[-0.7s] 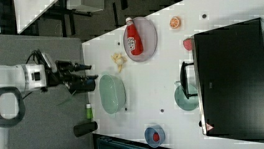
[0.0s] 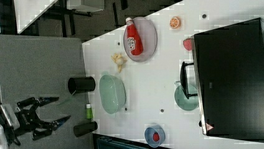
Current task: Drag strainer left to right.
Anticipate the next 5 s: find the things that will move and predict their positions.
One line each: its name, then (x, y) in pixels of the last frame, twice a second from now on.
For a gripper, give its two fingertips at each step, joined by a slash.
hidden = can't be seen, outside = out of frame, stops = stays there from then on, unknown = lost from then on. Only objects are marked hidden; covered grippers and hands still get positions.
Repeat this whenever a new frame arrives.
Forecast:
green oval strainer: (112, 94) (112, 94) (112, 94) (112, 94) (112, 94) (112, 94) (113, 94) (119, 92) (128, 92) (136, 91) (143, 89)
black robot gripper: (59, 98)/(71, 116) (75, 96)/(83, 112) (91, 93)/(95, 109) (107, 91)/(108, 105) (111, 88)/(113, 103) (115, 85)/(118, 100) (115, 85)/(118, 101) (123, 83)/(124, 100) (132, 83)/(134, 101) (141, 81)/(142, 99) (149, 78)/(151, 97)

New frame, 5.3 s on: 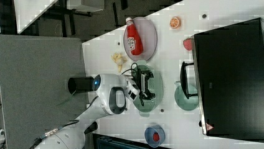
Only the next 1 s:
green oval strainer: (148, 88) (152, 89) (157, 89)
black robot gripper: (154, 77)/(156, 96) (160, 77)/(162, 96) (166, 77)/(168, 96)

